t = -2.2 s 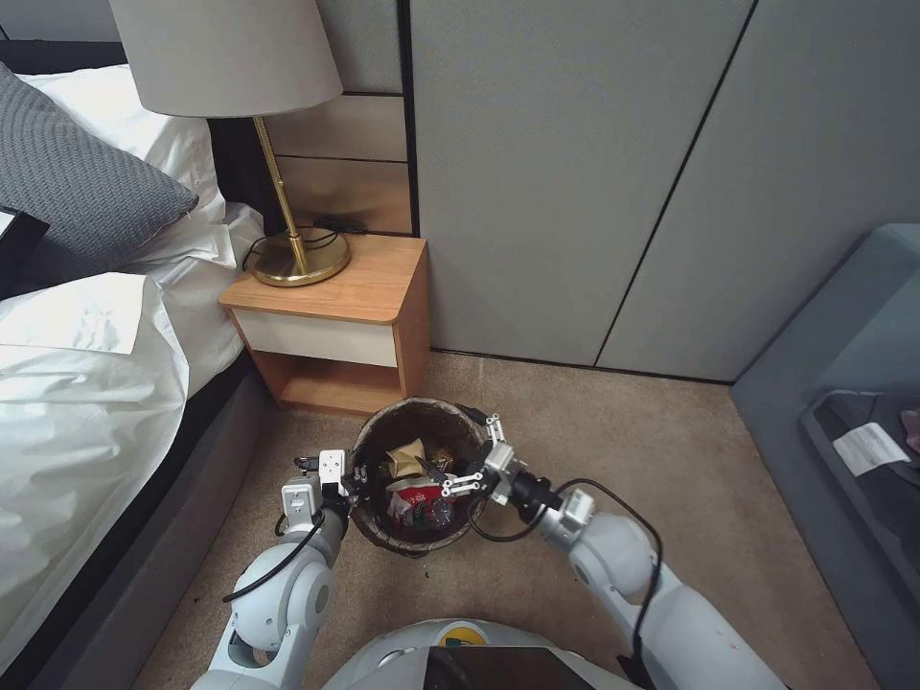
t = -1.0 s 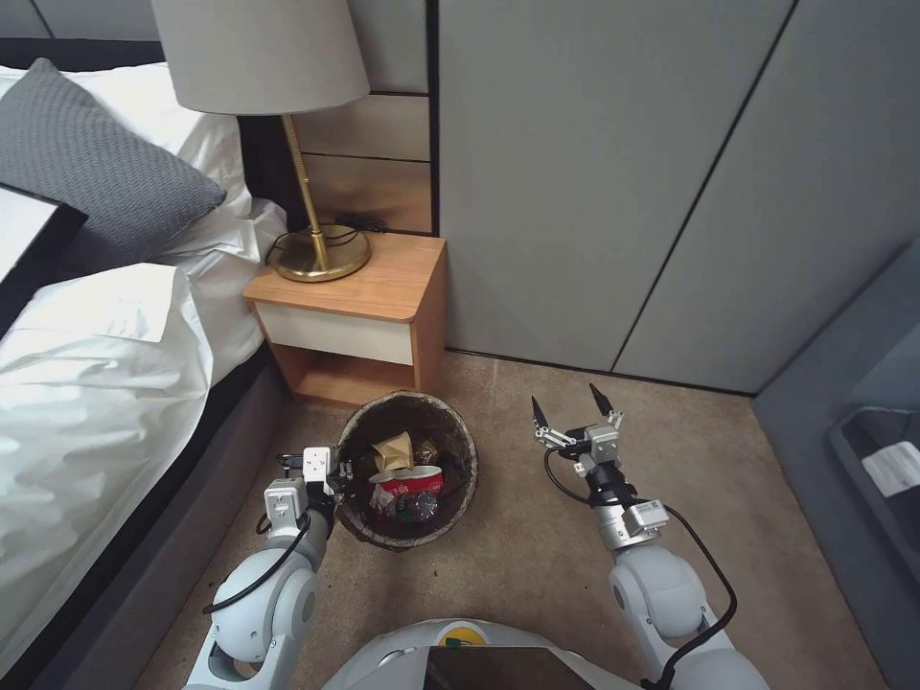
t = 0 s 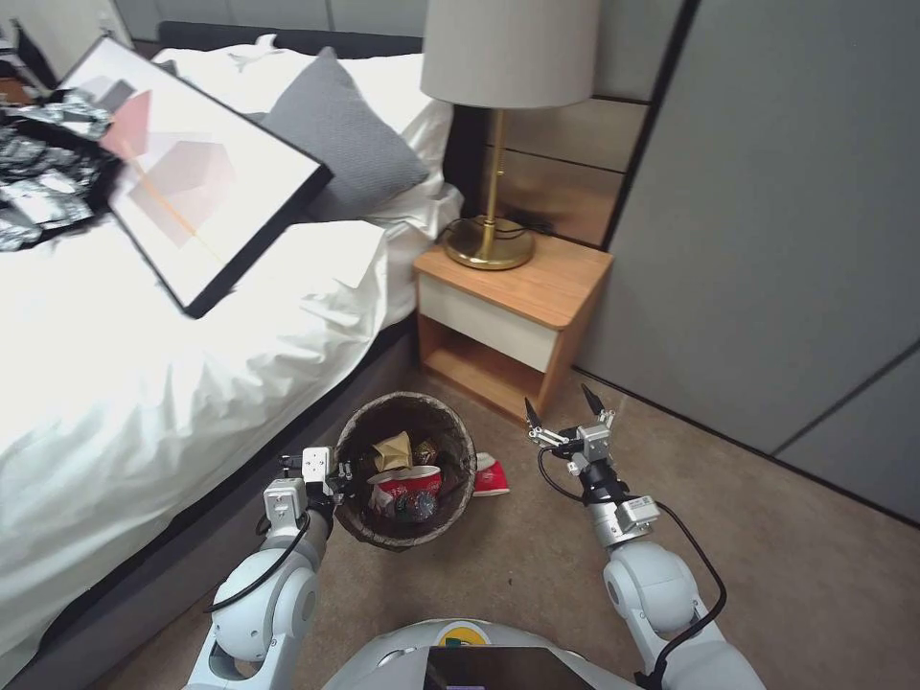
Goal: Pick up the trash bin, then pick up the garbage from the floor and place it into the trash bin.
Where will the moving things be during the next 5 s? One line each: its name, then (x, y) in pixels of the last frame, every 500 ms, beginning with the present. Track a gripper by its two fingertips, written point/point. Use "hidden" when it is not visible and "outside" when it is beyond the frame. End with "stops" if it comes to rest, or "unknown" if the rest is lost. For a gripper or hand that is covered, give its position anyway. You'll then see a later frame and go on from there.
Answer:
dark round trash bin: (405, 470) (412, 474) (418, 478) (420, 480) (418, 480) (417, 479) (417, 478) (417, 477) (423, 482) (431, 486) (433, 486)
crushed red paper cup: (480, 476) (515, 486) (551, 497) (555, 497) (553, 495) (552, 495) (550, 497) (549, 493) (535, 411) (458, 440) (454, 461)
yellow snack wrapper: hidden hidden (520, 473) (520, 473) (520, 473) (514, 465) (505, 451) (499, 443) (499, 443) hidden hidden
robot's left gripper: (351, 448)/(351, 448) (357, 452)/(357, 452) (363, 453)/(363, 453) (366, 455)/(366, 455) (363, 455)/(364, 455) (363, 453)/(363, 453) (363, 452)/(363, 452) (362, 453)/(363, 453) (370, 457)/(370, 457) (380, 461)/(380, 461) (384, 462)/(384, 462)
robot's right gripper: (580, 385)/(526, 398) (577, 384)/(523, 398) (584, 424)/(536, 440) (573, 469)/(533, 485) (567, 479)/(532, 500) (566, 485)/(544, 498) (560, 485)/(554, 488) (558, 477)/(553, 480) (543, 386)/(536, 390) (456, 427)/(450, 434) (452, 438)/(439, 451)

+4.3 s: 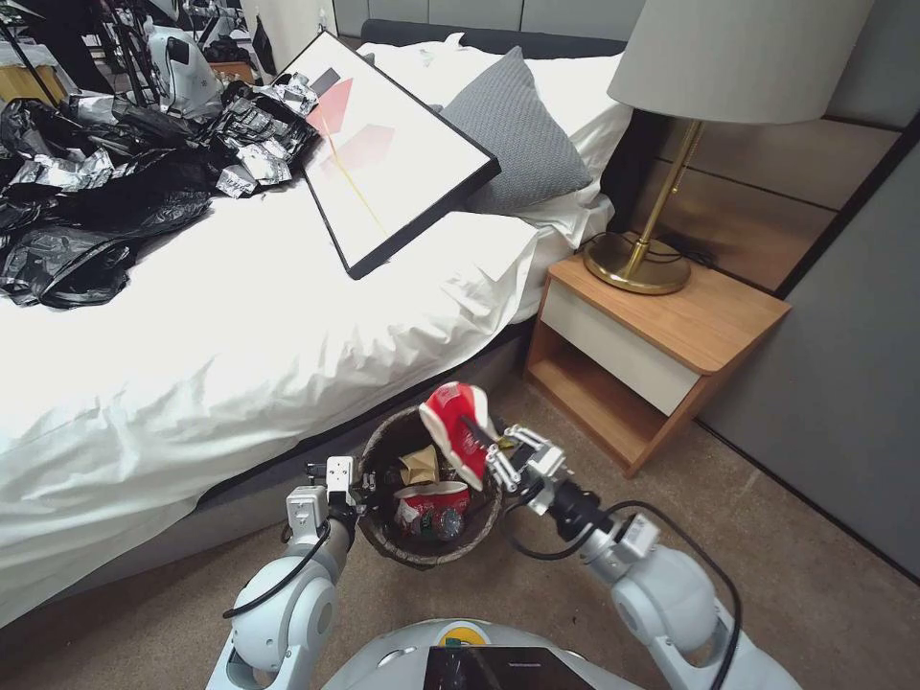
dark round trash bin: (430, 486) (432, 486) (434, 486) (427, 485) (411, 483) stops
crushed red paper cup: (460, 431) (456, 453) (451, 474) (444, 474) (428, 474) stops
robot's left gripper: (377, 460)/(377, 460) (384, 462)/(384, 462) (384, 460)/(384, 460) (374, 459)/(374, 459) (357, 456)/(358, 456) stops
robot's right gripper: (474, 411)/(468, 418) (449, 438)/(443, 444) (458, 433)/(430, 460) (480, 401)/(434, 442) (565, 421)/(508, 438) (566, 423)/(511, 437) (565, 420)/(512, 434) (562, 414)/(507, 434) (553, 408)/(512, 440) (550, 416)/(531, 459) (527, 429)/(517, 473)

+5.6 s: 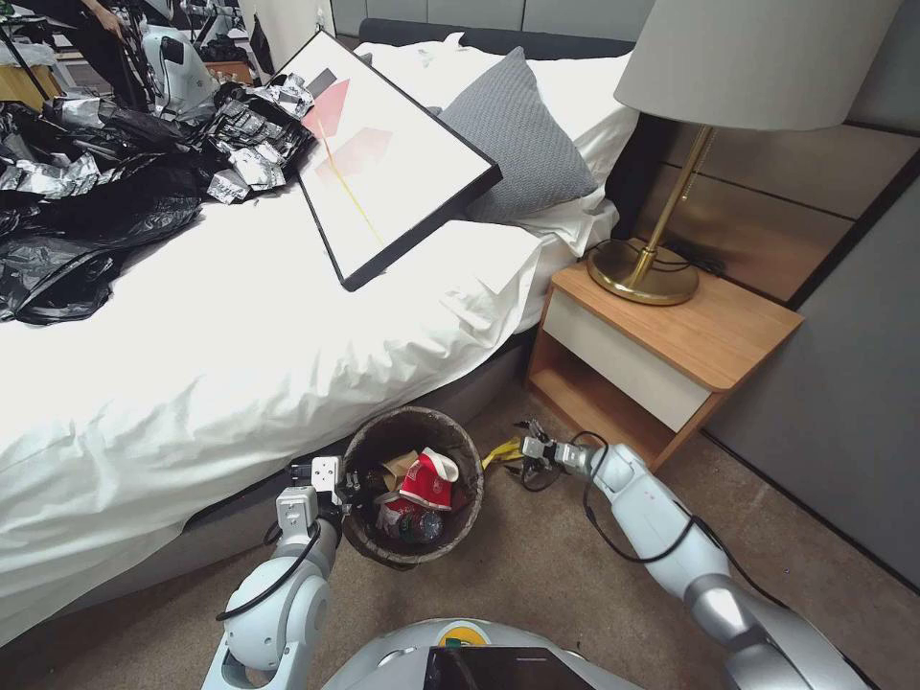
yellow snack wrapper: (502, 454) (497, 450) (491, 442) (489, 438) stops
robot's right gripper: (512, 426)/(503, 466) (498, 412)/(488, 451) (491, 426)/(485, 446) (485, 441)/(485, 441) (488, 434)/(486, 438) (494, 443)/(496, 472) (510, 424)/(509, 464) (514, 415)/(511, 455) (506, 402)/(501, 440) (490, 405)/(484, 444) (487, 426)/(482, 454)

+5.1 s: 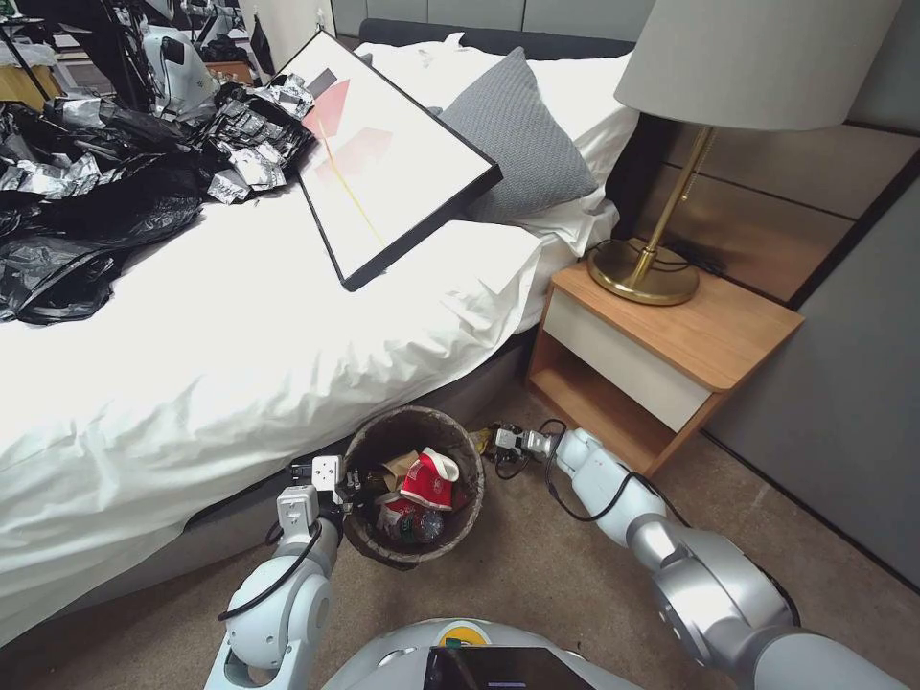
dark round trash bin: (414, 486) (415, 487) (415, 487) (410, 483) (415, 486) (424, 487) (430, 486) (428, 486) (425, 484) (425, 494) (424, 504)
crushed red paper cup: (428, 479) (430, 479) (429, 479) (425, 476) (430, 479) (438, 479) (444, 477) (444, 477) (443, 476) (443, 485) (443, 495)
yellow snack wrapper: (483, 440) (486, 436) (484, 429) (483, 405) (493, 371) (421, 454) (413, 486) (418, 489) (423, 489) (423, 498) (424, 508)
robot's left gripper: (357, 457)/(357, 457) (359, 457)/(359, 457) (359, 457)/(360, 457) (354, 453)/(355, 453) (360, 456)/(360, 455) (372, 458)/(373, 458) (375, 458)/(375, 458) (374, 459)/(374, 459) (372, 457)/(372, 457) (367, 460)/(368, 460) (368, 474)/(369, 474)
robot's right gripper: (490, 427)/(484, 451) (496, 430)/(494, 434) (494, 427)/(494, 427) (489, 401)/(489, 402) (498, 369)/(497, 370) (427, 455)/(427, 455) (422, 486)/(419, 491) (434, 463)/(413, 499) (451, 445)/(419, 501) (531, 379)/(477, 414) (583, 380)/(525, 394)

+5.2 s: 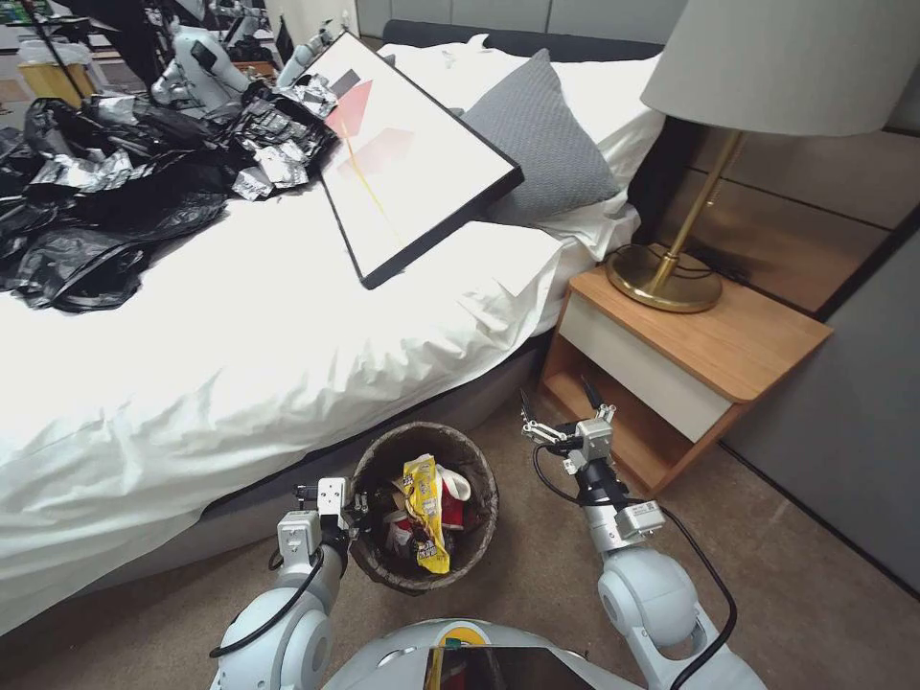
dark round trash bin: (424, 507) (422, 520) (421, 526) (420, 522) (418, 521) (416, 518) (415, 513) (414, 506) (413, 492) (412, 476) (403, 472)
crushed red paper cup: (443, 499) (440, 510) (438, 516) (438, 513) (436, 510) (435, 506) (435, 502) (434, 496) (433, 482) (434, 468) (429, 464)
yellow snack wrapper: (424, 512) (422, 523) (421, 529) (421, 526) (420, 524) (419, 521) (418, 517) (417, 510) (416, 495) (415, 480) (405, 472)
robot's left gripper: (367, 479)/(368, 479) (366, 489)/(366, 489) (364, 496)/(365, 496) (364, 494)/(364, 494) (361, 492)/(361, 492) (361, 490)/(361, 490) (359, 486)/(360, 486) (355, 480)/(356, 480) (355, 466)/(355, 466) (358, 444)/(359, 444) (355, 444)/(356, 444)

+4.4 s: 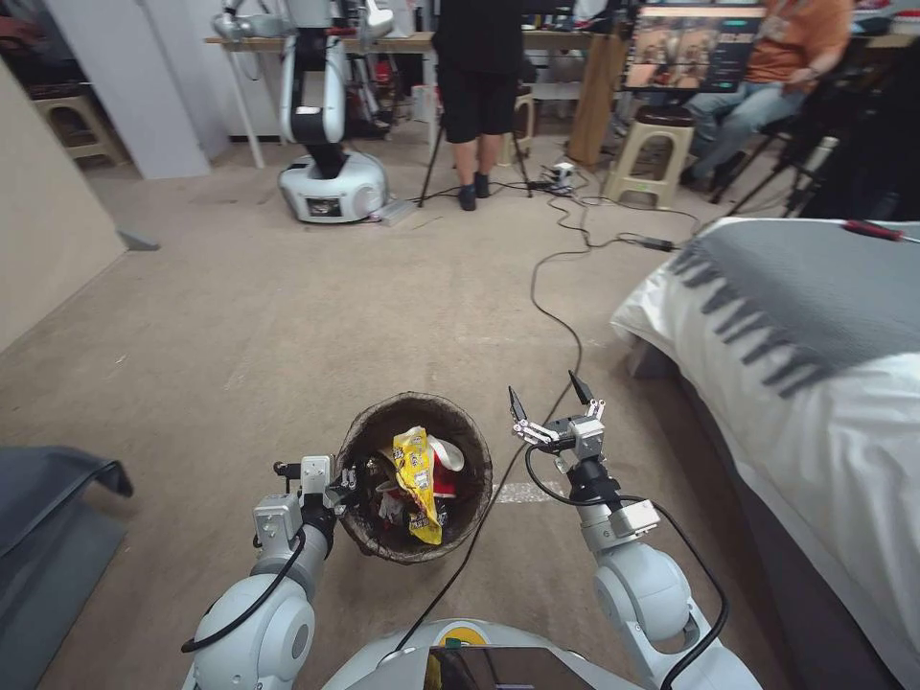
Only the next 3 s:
dark round trash bin: (414, 477) (405, 473) (397, 472) stops
yellow snack wrapper: (417, 482) (407, 474) (398, 469) (394, 474) (397, 471) stops
robot's left gripper: (356, 451)/(357, 451) (356, 439)/(357, 439) (346, 463)/(346, 463) (346, 476)/(349, 475) (336, 475)/(363, 465) (304, 419)/(358, 415) (295, 404)/(355, 406)
robot's right gripper: (568, 372)/(511, 388) (566, 374)/(509, 389) (563, 380)/(507, 396) (562, 381)/(505, 398) (560, 383)/(503, 400) (574, 384)/(516, 395) (587, 397)/(528, 401)

